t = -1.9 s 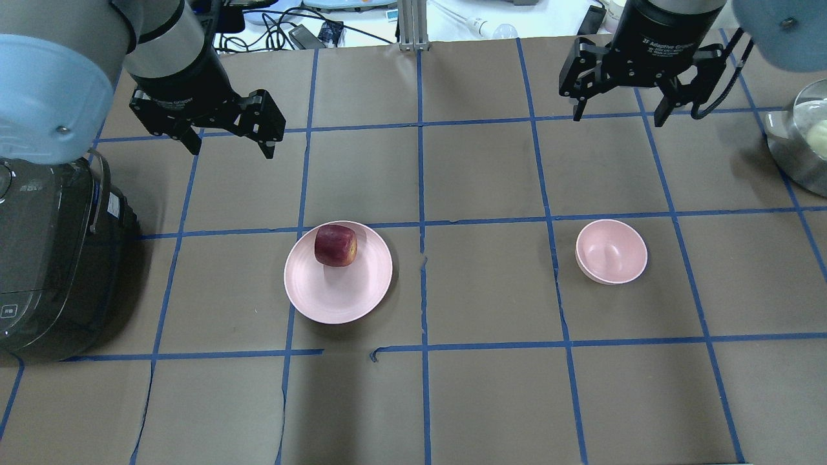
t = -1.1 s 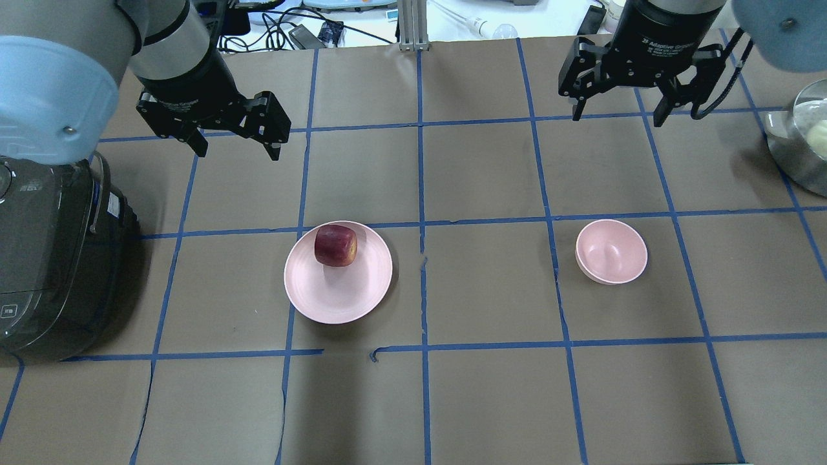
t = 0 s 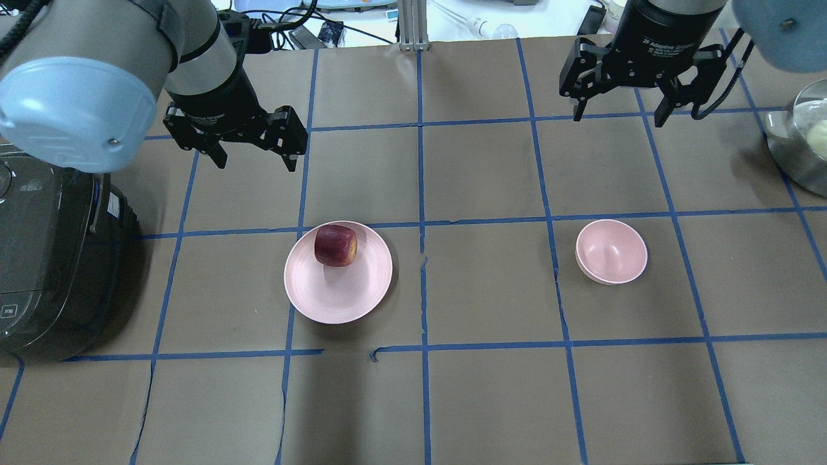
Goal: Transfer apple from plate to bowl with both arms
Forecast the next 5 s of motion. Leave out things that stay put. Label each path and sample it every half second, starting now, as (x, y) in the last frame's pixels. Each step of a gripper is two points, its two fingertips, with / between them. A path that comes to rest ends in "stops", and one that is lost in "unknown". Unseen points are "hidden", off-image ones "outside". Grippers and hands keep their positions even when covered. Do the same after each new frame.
red apple: (336, 245) (336, 245) (336, 245) (336, 245) (336, 245) (336, 245) (338, 247) (337, 247) (340, 243) (338, 227) (332, 192)
robot's left gripper: (227, 164)/(291, 166) (254, 173)/(313, 175) (268, 174)/(325, 176) (265, 174)/(323, 176) (287, 196)/(340, 198) (307, 219)/(354, 221) (323, 235)/(369, 239) (320, 242)/(364, 248) (325, 242)/(358, 247) (324, 227)/(359, 230) (314, 185)/(354, 188)
robot's right gripper: (580, 115)/(654, 121) (581, 115)/(655, 121) (581, 116)/(655, 122) (582, 118)/(656, 124) (583, 118)/(657, 123) (633, 125)/(705, 125) (664, 167)/(726, 169) (642, 204)/(697, 209) (627, 214)/(679, 222) stops

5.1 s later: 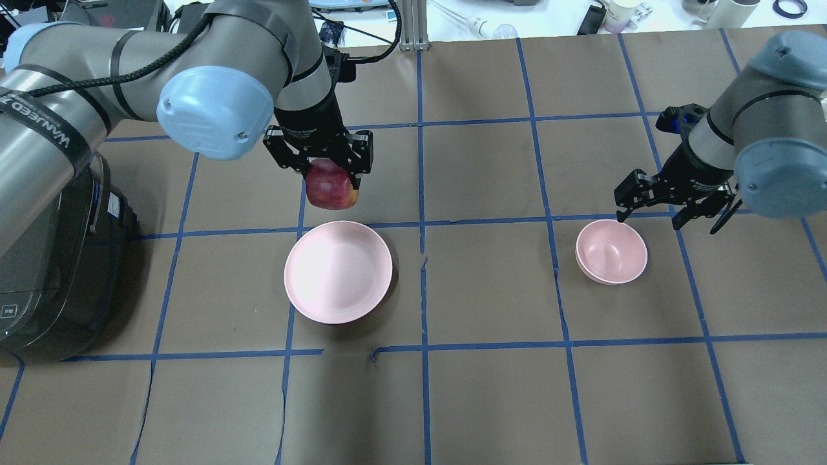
red apple: (331, 185) (340, 185) (342, 190) (341, 194) (340, 195) (341, 199) (347, 203) (409, 209) (464, 229) (484, 244) (481, 248)
small pink bowl: (611, 252) (611, 252) (610, 251) (588, 244) (548, 232) (486, 243) (482, 250) stops
robot's left gripper: (315, 182)/(355, 185) (324, 184)/(365, 184) (325, 192)/(366, 192) (324, 193)/(365, 193) (323, 194)/(365, 195) (324, 198)/(365, 199) (329, 202)/(370, 201) (392, 212)/(431, 202) (449, 234)/(485, 222) (463, 245)/(497, 234) (461, 248)/(496, 240)
robot's right gripper: (620, 216)/(671, 224) (613, 230)/(655, 234) (624, 251)/(634, 252) (634, 244)/(637, 244) (583, 234)/(586, 235) (513, 248)/(516, 248) (506, 227)/(540, 231) (544, 179)/(602, 181) (572, 131)/(644, 133) (571, 115)/(645, 117) (570, 117)/(643, 119)

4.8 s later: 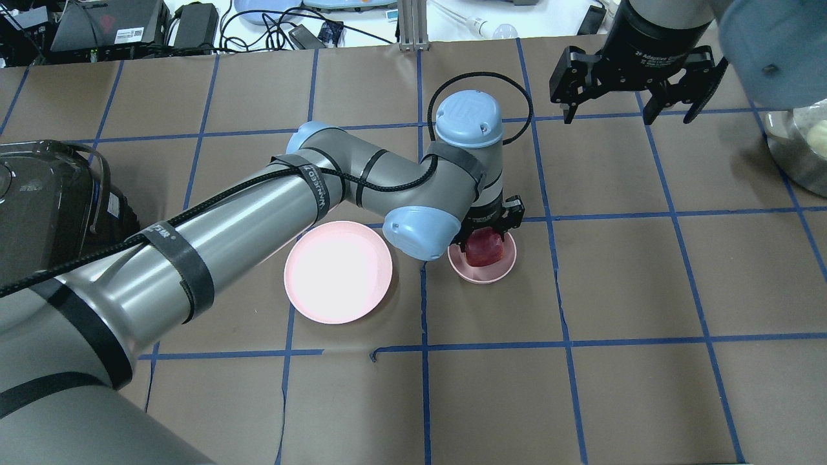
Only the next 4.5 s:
robot's left gripper: (464, 247)/(498, 238) (450, 247)/(487, 240) (437, 223)/(477, 217) (367, 210)/(410, 213) (247, 180)/(291, 184) (182, 161)/(243, 164) (173, 143)/(239, 144) (172, 135)/(238, 135) (173, 136)/(240, 136) (180, 134)/(248, 132)

